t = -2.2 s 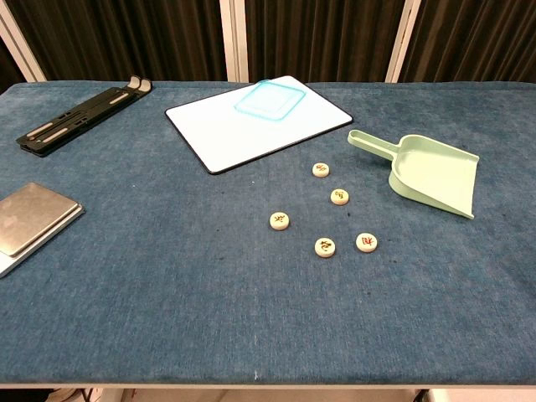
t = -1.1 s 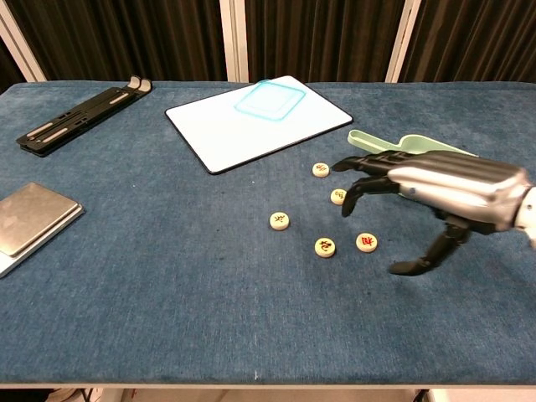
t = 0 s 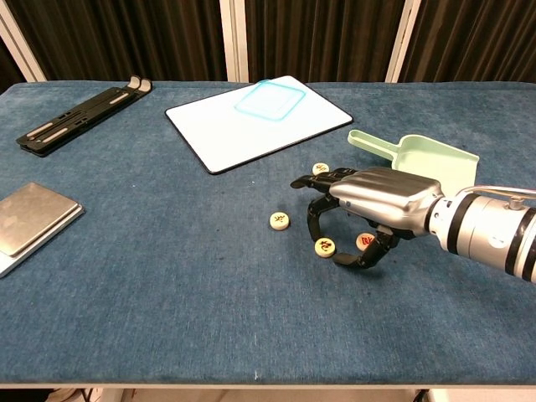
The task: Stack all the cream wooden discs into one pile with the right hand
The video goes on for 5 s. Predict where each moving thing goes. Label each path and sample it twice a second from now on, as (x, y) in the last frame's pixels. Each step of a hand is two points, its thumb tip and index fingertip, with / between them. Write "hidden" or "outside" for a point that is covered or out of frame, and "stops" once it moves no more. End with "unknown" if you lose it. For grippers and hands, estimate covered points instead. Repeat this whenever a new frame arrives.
cream wooden disc with black character: (325, 247) (314, 226) (289, 213) (280, 215) stops
cream wooden disc with dark character: hidden (339, 197) hidden hidden (339, 197) (339, 197) (339, 197) (337, 188) (297, 199) (284, 206) (282, 211)
right robot hand: (335, 259)/(317, 240) (321, 235)/(307, 219) (296, 220)/(283, 206) (288, 221)/(274, 208) (303, 207)/(286, 192) (327, 200)/(309, 185) (346, 204)/(332, 190) (343, 196)/(331, 182) (304, 206)/(290, 192) (292, 214)/(278, 200) (289, 217)/(274, 202)

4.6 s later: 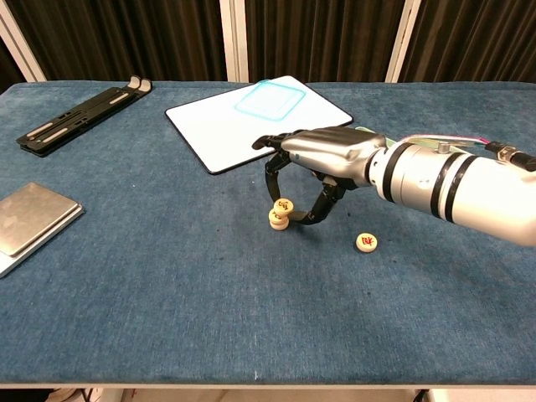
cream wooden disc with red character: hidden hidden (321, 170) (321, 170) (321, 170) (319, 171) (299, 176) (285, 198) (282, 203) (281, 205) (279, 207)
right robot hand: (291, 215)/(277, 201) (288, 218)/(273, 202) (312, 188)/(294, 170) (330, 178)/(311, 157) (330, 178)/(317, 161) (325, 177)/(315, 165) (307, 183)/(293, 169) (293, 204)/(279, 191) (291, 209)/(276, 196) (290, 208)/(274, 195) (308, 209)/(288, 192)

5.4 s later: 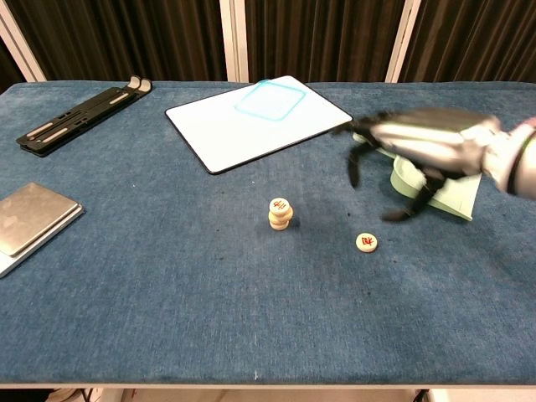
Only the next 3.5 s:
cream wooden disc with red character: (366, 243) (366, 243) (366, 242) (356, 217) (302, 185) (282, 197) (277, 201) (276, 203)
right robot hand: (384, 218)/(354, 186) (391, 255)/(363, 225) (373, 251)/(356, 234) (362, 226)/(348, 209) (308, 195)/(294, 178) (288, 205)/(274, 189) (300, 192)/(282, 171) (342, 154)/(317, 119)

